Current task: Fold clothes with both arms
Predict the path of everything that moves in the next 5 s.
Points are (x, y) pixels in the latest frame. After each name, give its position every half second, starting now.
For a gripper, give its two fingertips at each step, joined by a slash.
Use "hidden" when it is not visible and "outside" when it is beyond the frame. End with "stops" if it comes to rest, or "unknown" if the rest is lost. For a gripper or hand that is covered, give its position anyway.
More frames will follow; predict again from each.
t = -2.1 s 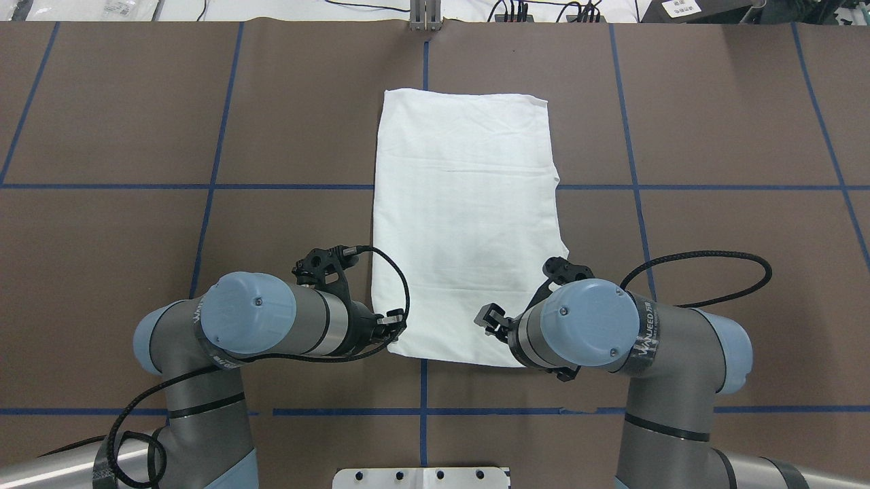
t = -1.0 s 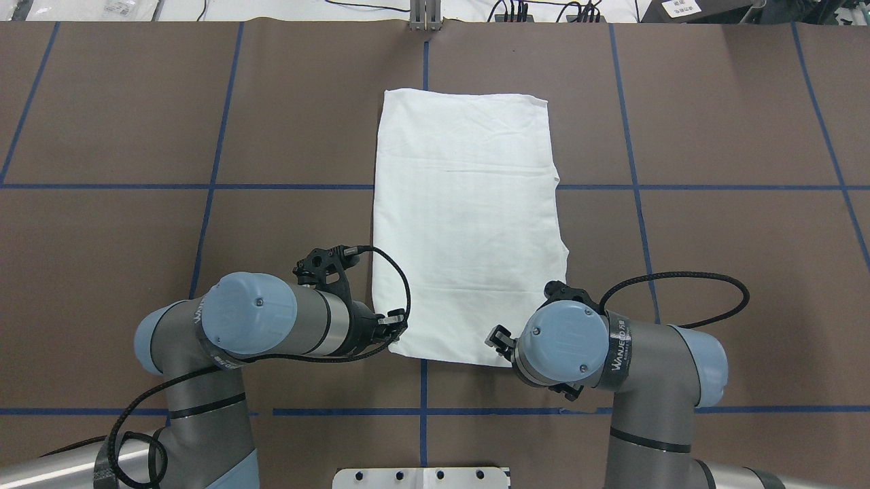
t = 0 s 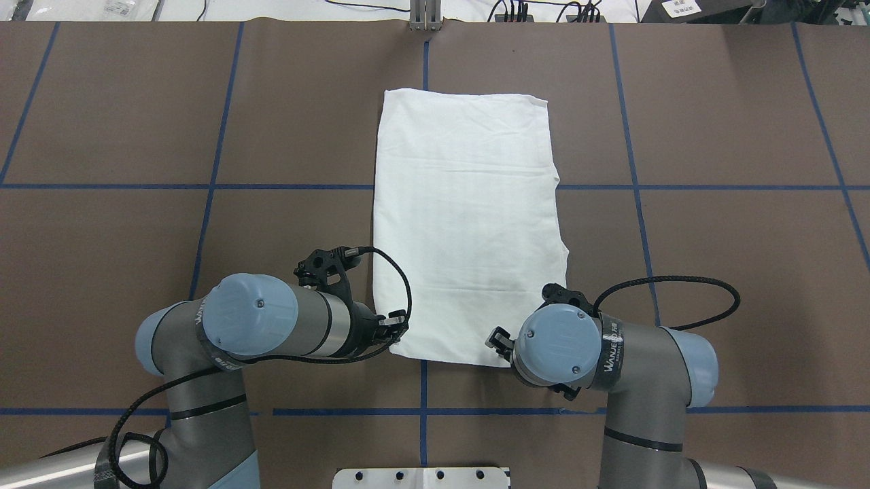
white cloth garment: (468, 228) (468, 229) (469, 229) (470, 234) (470, 234) (467, 236) (449, 285) (434, 313) (435, 287) (437, 270) (435, 260)
robot's left gripper: (394, 336)/(396, 335) (395, 336)/(396, 335) (395, 335)/(397, 335) (395, 336)/(397, 335) (395, 337)/(397, 336) (394, 337)/(395, 337) (377, 395)/(379, 394) (360, 445)/(362, 444) (359, 354)/(361, 353) (359, 249)/(361, 248) (358, 226)/(360, 225)
robot's right gripper: (505, 353)/(551, 382) (507, 353)/(550, 382) (509, 357)/(541, 378) (508, 360)/(529, 373) (509, 358)/(510, 358) (501, 356)/(503, 357) (488, 402)/(490, 403) (485, 423)/(487, 424) (488, 325)/(489, 325) (483, 252)/(485, 253) (483, 215)/(485, 215)

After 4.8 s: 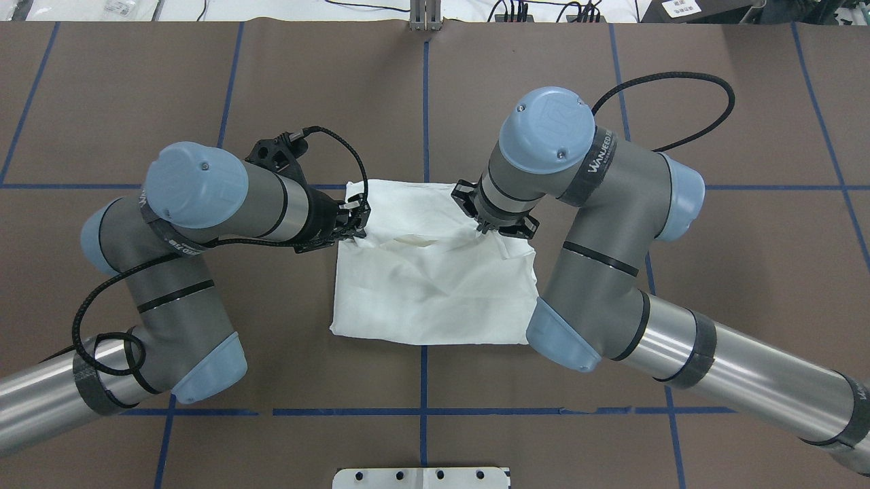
robot's left gripper: (359, 232)/(361, 232) (358, 214)/(360, 213) (363, 207)/(364, 206) (351, 211)/(374, 198) (322, 200)/(365, 176) (236, 147)/(282, 132) (109, 90)/(161, 88) outside/(1, 60) outside outside outside
robot's right gripper: (483, 226)/(484, 227) (482, 204)/(484, 205) (474, 196)/(475, 197) (467, 181)/(487, 193) (458, 165)/(502, 191) (497, 137)/(546, 158) (612, 89)/(665, 103) (801, 86)/(856, 86) outside outside outside

